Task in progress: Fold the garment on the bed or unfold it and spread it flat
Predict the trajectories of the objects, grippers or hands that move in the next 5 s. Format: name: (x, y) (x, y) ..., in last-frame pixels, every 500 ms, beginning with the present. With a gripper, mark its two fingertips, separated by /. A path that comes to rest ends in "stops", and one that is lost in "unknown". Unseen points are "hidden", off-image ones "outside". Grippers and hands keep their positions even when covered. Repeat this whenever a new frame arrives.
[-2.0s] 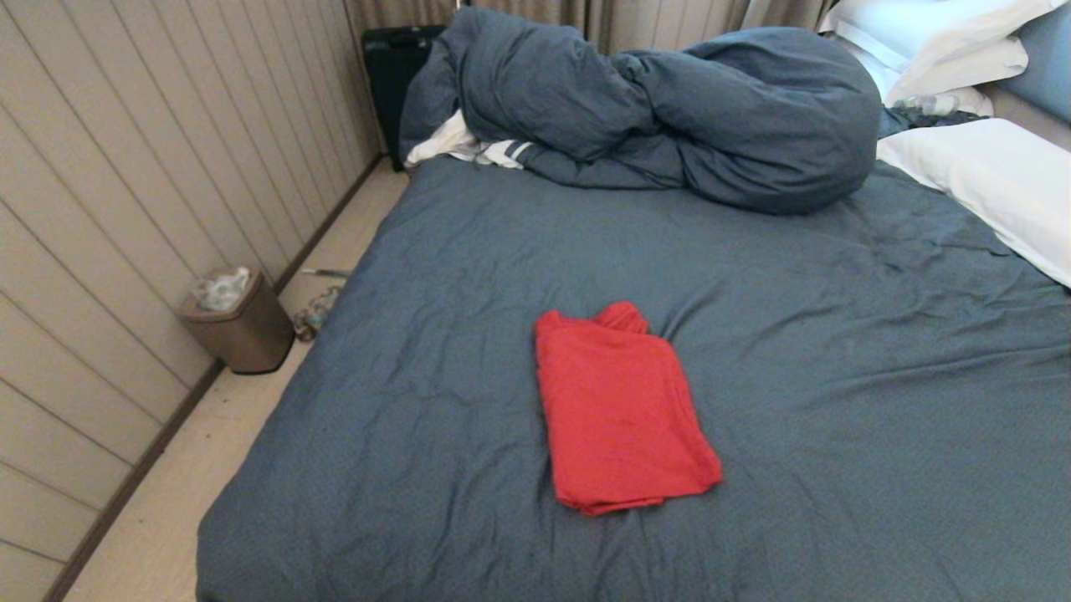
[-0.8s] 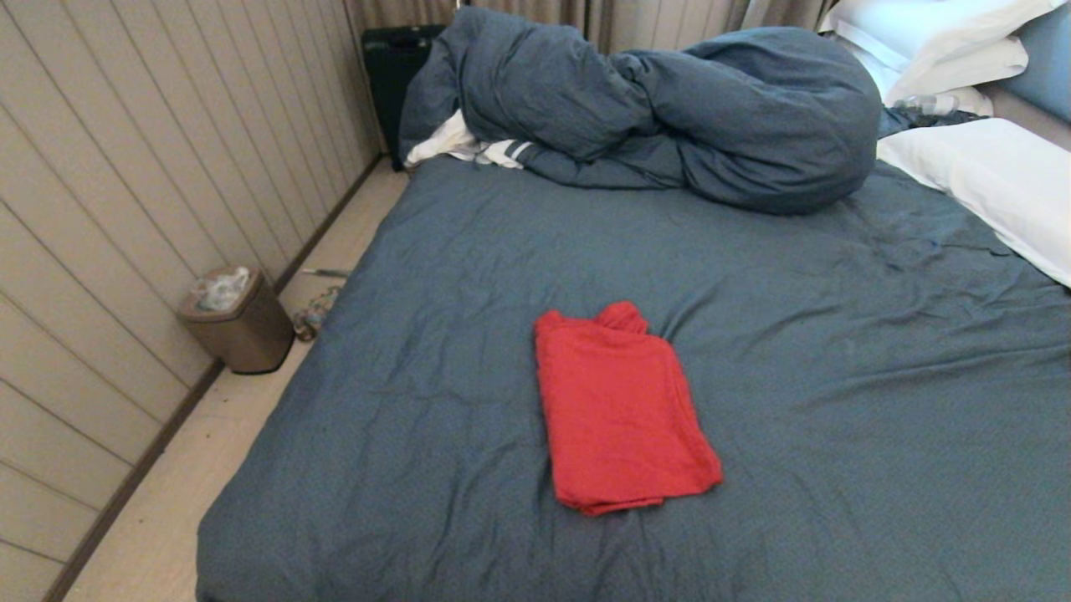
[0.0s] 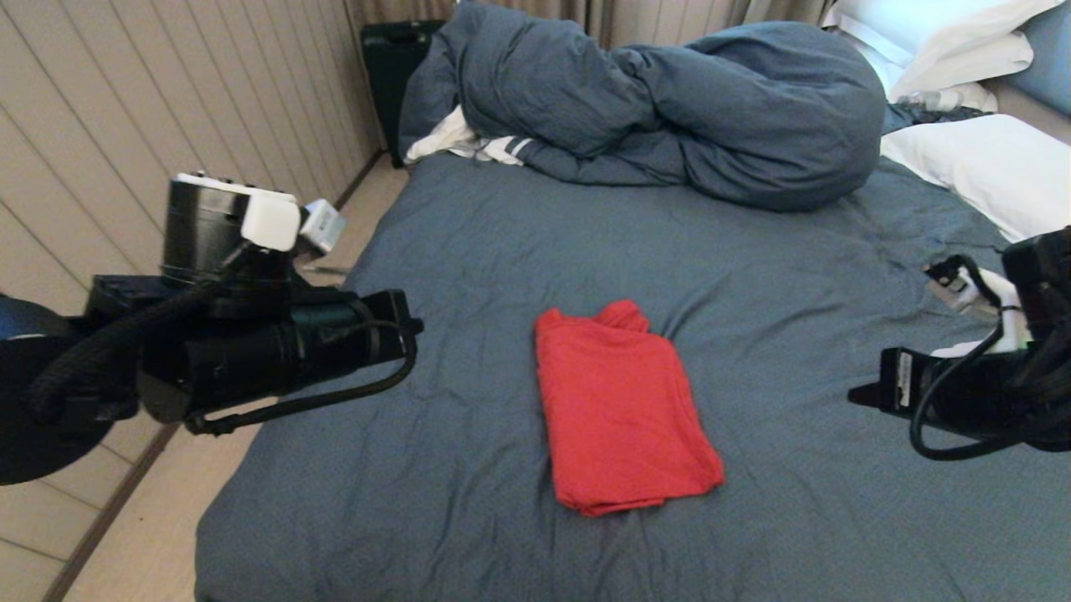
red T-shirt: (621, 413) (621, 413) (621, 413) (621, 413) (621, 413) (619, 413) (611, 413) (600, 413) (591, 416) (574, 421) (565, 425)
robot's left gripper: (413, 323)/(414, 322) (479, 363)/(480, 363) (496, 378)/(498, 378) (495, 384)/(497, 384) (496, 389)/(497, 389) (496, 390)/(497, 390) (496, 383)/(497, 383) (483, 360)/(485, 359) (437, 347)/(438, 346) (415, 332)/(416, 332) (396, 315)/(397, 314)
robot's right gripper: (845, 394)/(847, 395) (762, 455)/(765, 456) (719, 430)/(721, 431) (686, 452)/(729, 456) (677, 464)/(729, 467) (696, 463)/(698, 464) (663, 417)/(665, 417) (571, 382)/(572, 381) (515, 417)/(517, 416) (465, 458)/(467, 457) (432, 481)/(434, 480)

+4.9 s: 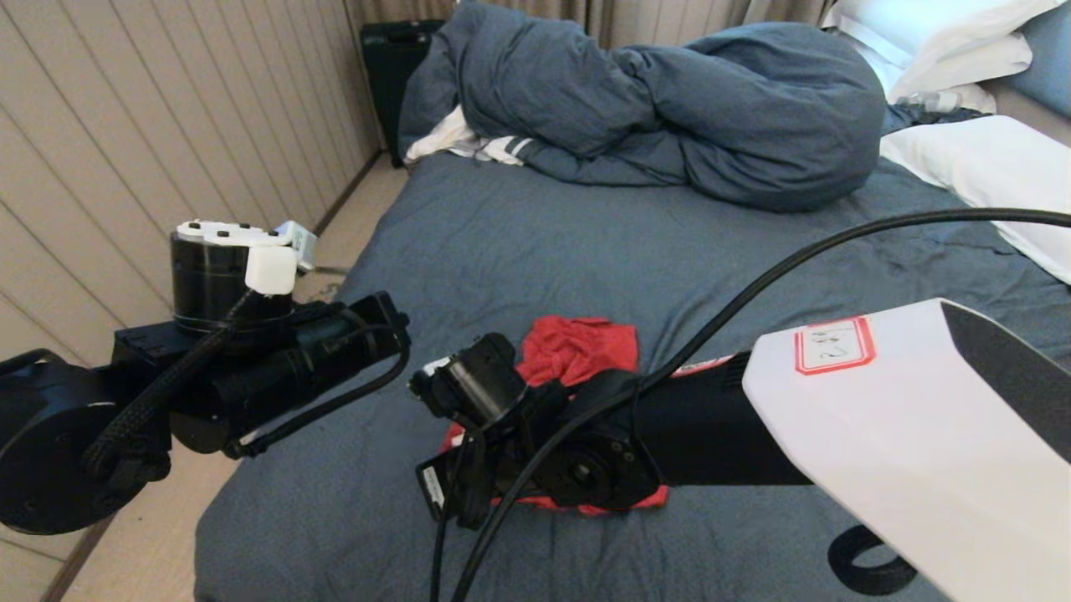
robot's left gripper: (399, 318)/(401, 317) (391, 313)/(393, 313) (387, 310)/(389, 309) (390, 311)/(392, 310) (382, 305)/(383, 304) (417, 318)/(419, 317) (546, 324)/(559, 322) (576, 337)/(625, 335) (574, 357)/(631, 360) (603, 364)/(604, 364) (560, 312)/(561, 312)
robot's right gripper: (438, 476)/(441, 474) (436, 488)/(438, 486) (436, 479)/(438, 477) (439, 476)/(468, 455) (460, 430)/(502, 407) (606, 341)/(609, 341) (743, 306)/(746, 306) (804, 323)/(807, 324) (814, 335)/(817, 335) stops

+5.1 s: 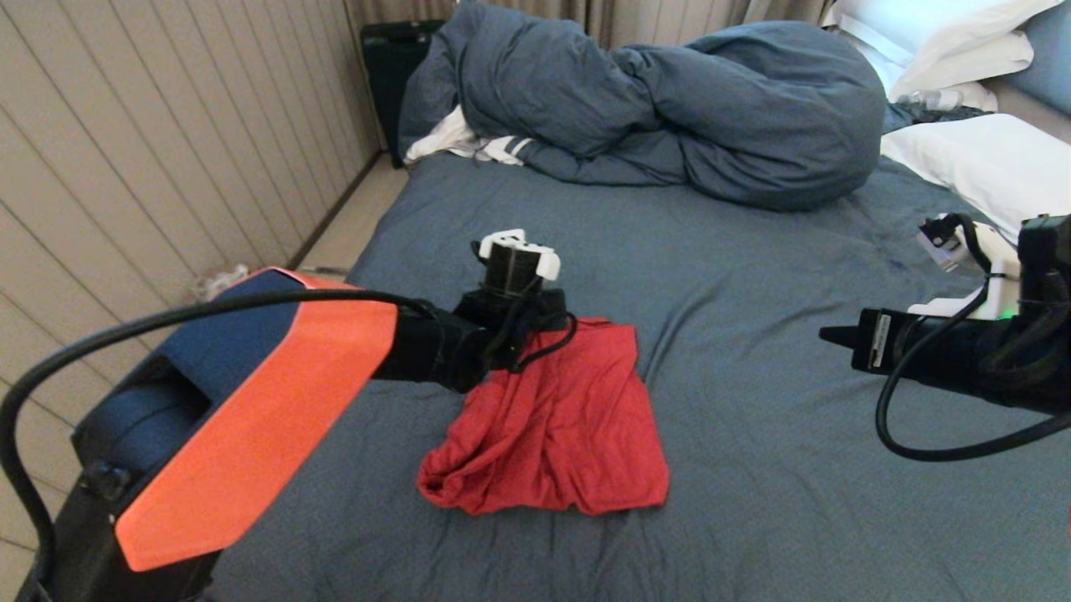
red T-shirt: (552, 421) (530, 406) stops
robot's left gripper: (533, 298)/(534, 298) (434, 272)/(435, 271) (425, 279)/(426, 279) (426, 294)/(440, 292) (378, 265)/(424, 254) (399, 293)/(431, 273) (418, 272)/(419, 271) (415, 296)/(428, 291) (414, 306)/(455, 298) (419, 313)/(471, 303) (425, 319)/(480, 310)
robot's right gripper: (815, 330)/(817, 331) (803, 330)/(806, 330) (801, 331)/(804, 331) (797, 333)/(799, 334) (797, 334)/(800, 334) (775, 316)/(777, 317) (738, 297)/(740, 297) (682, 314)/(692, 315) (635, 321)/(677, 322) (631, 334)/(684, 335) (631, 341)/(689, 343)

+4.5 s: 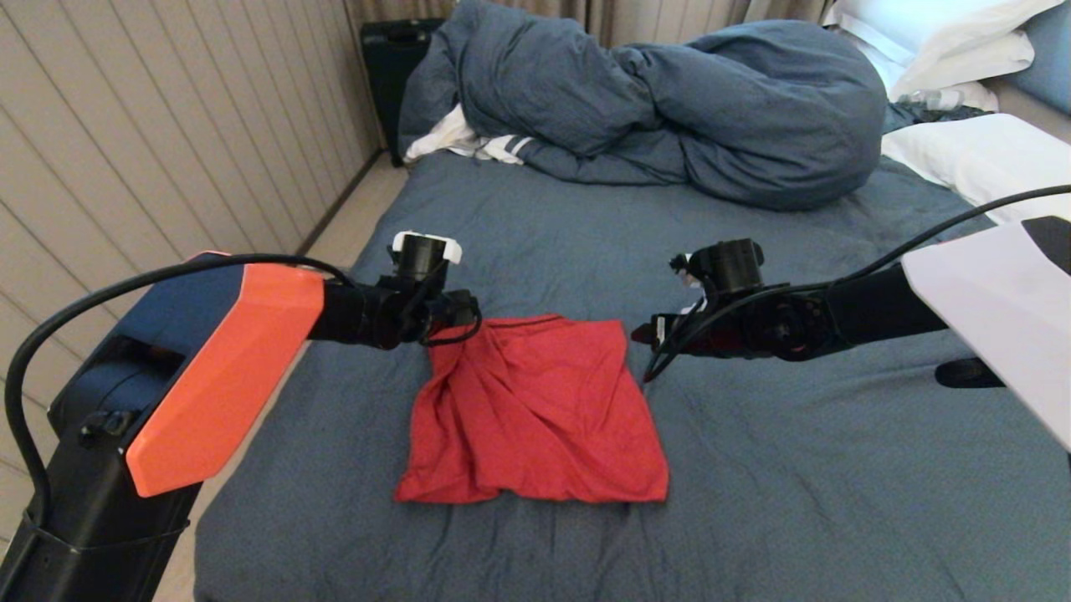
robot's left gripper: (419, 313)/(471, 303) (426, 318)/(482, 309) (428, 310)/(485, 303) (413, 319)/(470, 312) (433, 311)/(444, 309) (428, 304)/(430, 304) (425, 301)/(427, 301) (428, 300)/(429, 300) (429, 293)/(431, 293) (423, 287)/(425, 286) (423, 287)/(425, 286)
robot's right gripper: (631, 335)/(685, 337) (631, 341)/(690, 343) (634, 343)/(695, 345) (633, 346)/(696, 348) (632, 348)/(694, 350) (620, 333)/(680, 336) (596, 335)/(655, 336) (607, 342)/(639, 342) (621, 329)/(623, 329) (623, 332)/(625, 332) (589, 340)/(616, 338)

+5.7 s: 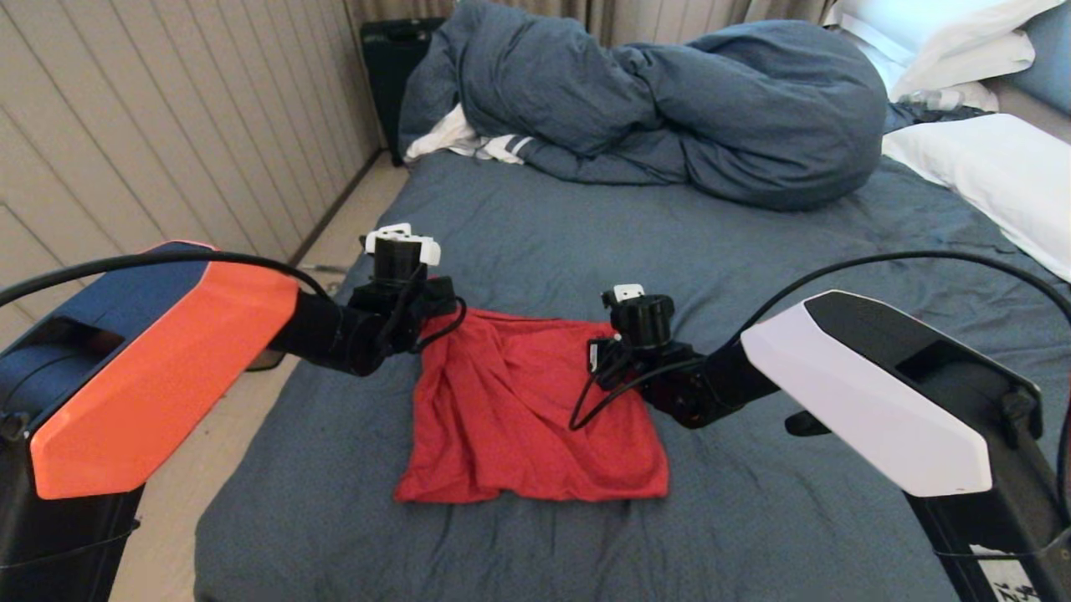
red T-shirt: (529, 405) (529, 402) (529, 403) (529, 417) (530, 426) (522, 454) (515, 469) (515, 485) stops
robot's left gripper: (425, 288)/(426, 288) (427, 280)/(429, 280) (407, 291)/(409, 290) (385, 338)/(387, 338) (362, 400)/(365, 400) (319, 444)/(322, 444) (291, 485)/(294, 486) (256, 461)/(314, 473) (334, 343)/(376, 342) (401, 291)/(402, 291) (427, 332)/(452, 329)
robot's right gripper: (603, 340)/(606, 340) (612, 324)/(614, 324) (617, 329)/(619, 329) (651, 377)/(654, 377) (676, 440)/(678, 440) (685, 495)/(687, 494) (691, 515)/(696, 512) (656, 515)/(708, 483) (638, 368)/(661, 362) (617, 310)/(620, 309) (621, 294)/(623, 294)

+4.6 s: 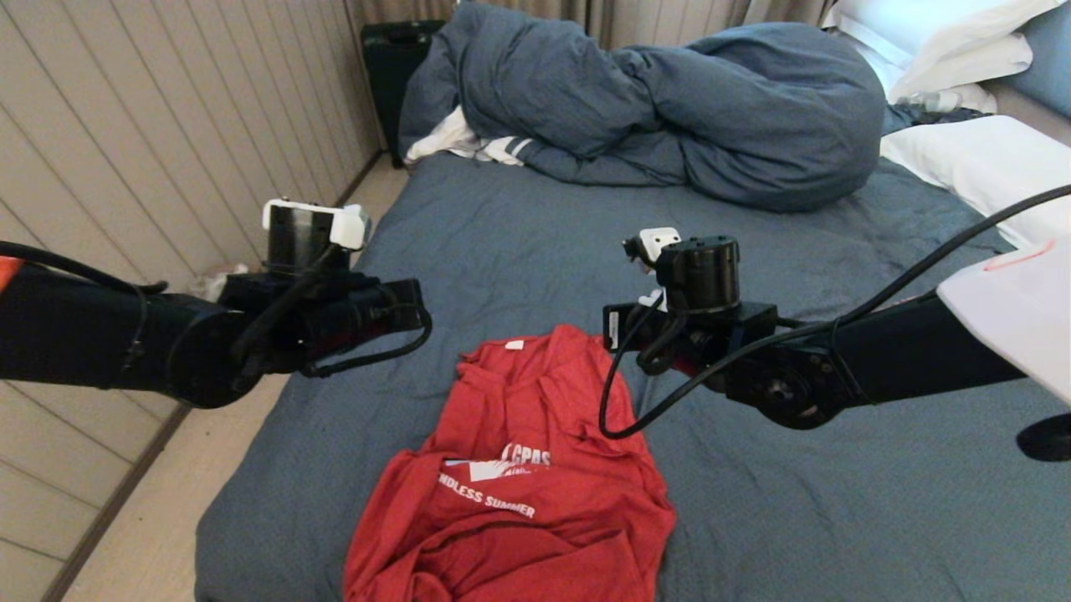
red T-shirt: (515, 485) (515, 485) (515, 485) (515, 485) (513, 479) (508, 473) (500, 464) stops
robot's left gripper: (408, 299)/(409, 299) (430, 341)/(462, 338) (438, 361)/(488, 361) (454, 373)/(479, 373) (462, 353)/(465, 352) (446, 324)/(448, 323) (439, 307)/(441, 307) (434, 302)/(436, 302) (414, 301)/(444, 299) (378, 319)/(432, 316) (428, 388)/(455, 388)
robot's right gripper: (616, 307)/(618, 307) (621, 294)/(623, 293) (624, 295)/(626, 295) (625, 295)/(627, 294) (626, 295)/(628, 295) (625, 291)/(627, 290) (624, 289)/(626, 289) (624, 289)/(626, 289) (625, 289)/(627, 289) (631, 300)/(633, 300) (632, 386)/(634, 386)

